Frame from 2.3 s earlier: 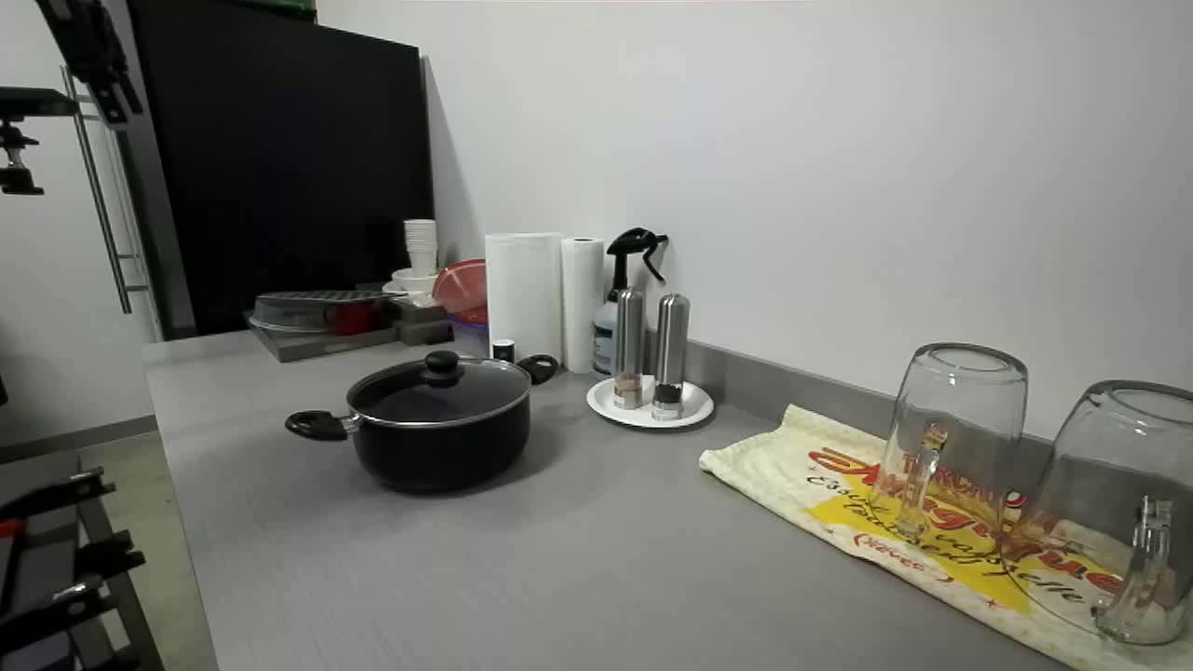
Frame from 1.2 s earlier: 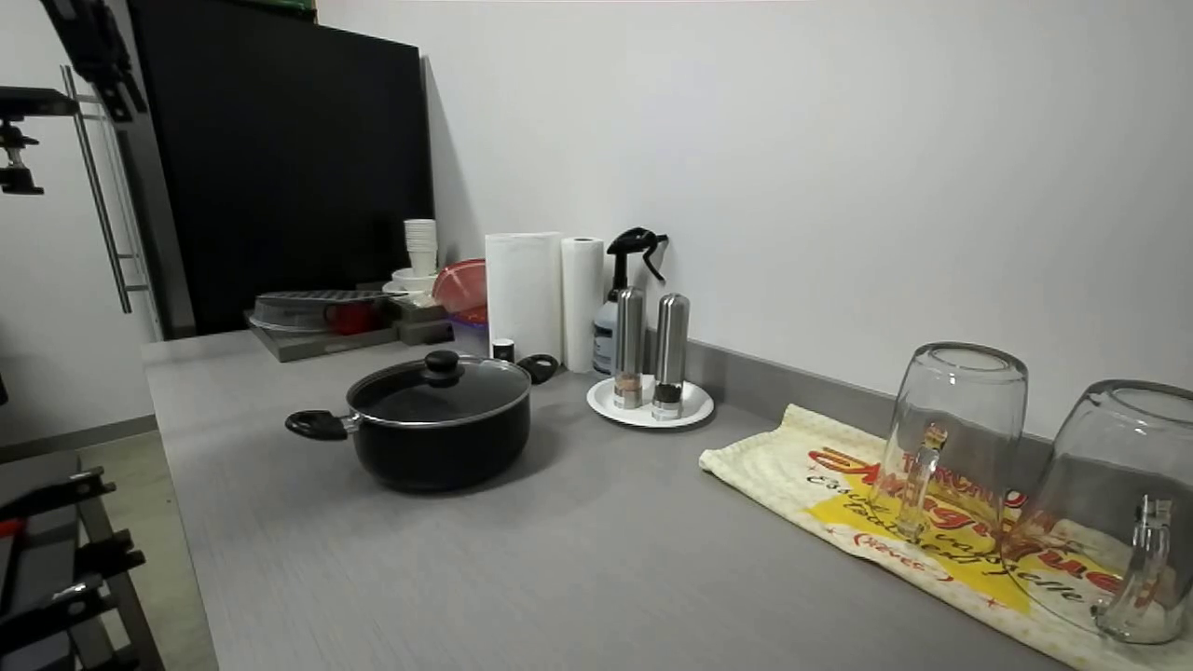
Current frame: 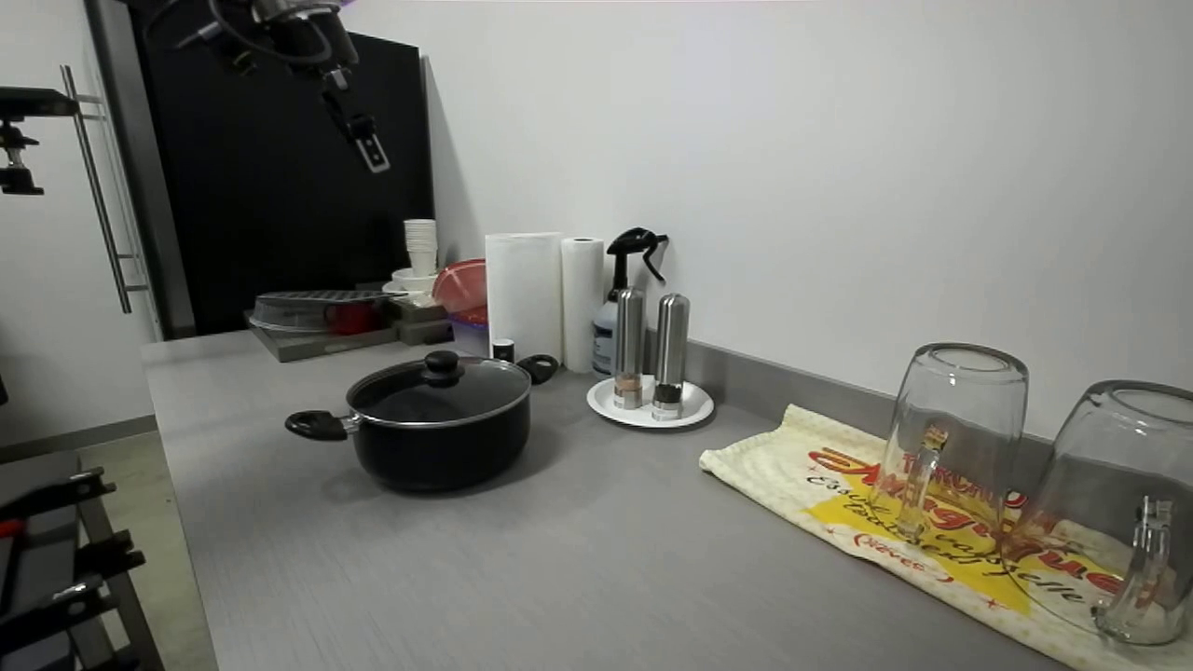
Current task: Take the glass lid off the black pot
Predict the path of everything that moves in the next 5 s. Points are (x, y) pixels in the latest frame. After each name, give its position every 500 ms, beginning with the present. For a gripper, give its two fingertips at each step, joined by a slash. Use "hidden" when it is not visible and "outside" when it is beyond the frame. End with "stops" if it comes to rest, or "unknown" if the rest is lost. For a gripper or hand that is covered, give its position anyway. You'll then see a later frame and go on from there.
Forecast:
gripper: (386, 171)/(379, 174) (415, 229)/(413, 227) (414, 280)/(417, 274) (428, 311)/(435, 303) (440, 331)/(449, 322) (428, 348)/(439, 339) (428, 364)/(441, 354) (431, 356)/(441, 346) (444, 353)/(453, 343) (444, 370)/(452, 361) (451, 368)/(456, 362)

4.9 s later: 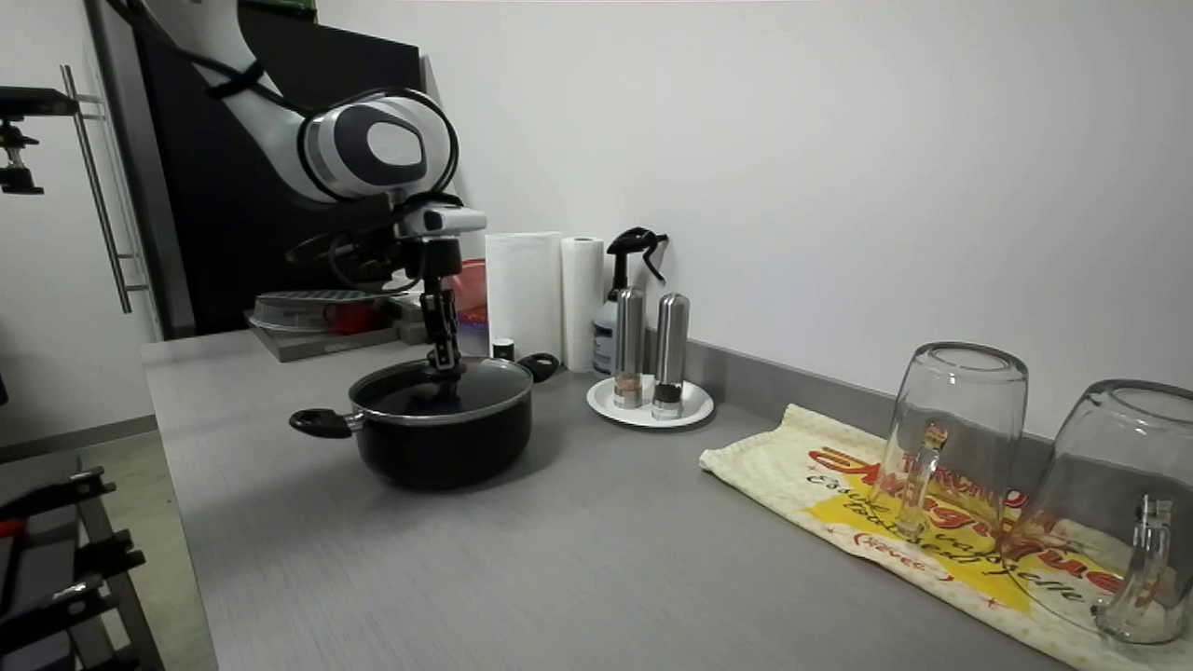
glass lid with black knob: (442, 386) (443, 384) (435, 353) (401, 277) (326, 277) (289, 307) (315, 333) (343, 346) (352, 356) (360, 366) (363, 371)
gripper: (448, 370)/(454, 364) (450, 369)/(455, 363) (449, 339)/(452, 333) (412, 254)/(411, 250) (331, 252)/(325, 249) (295, 293)/(288, 289) (334, 317)/(326, 314) (361, 337)/(354, 333) (369, 350)/(362, 347) stops

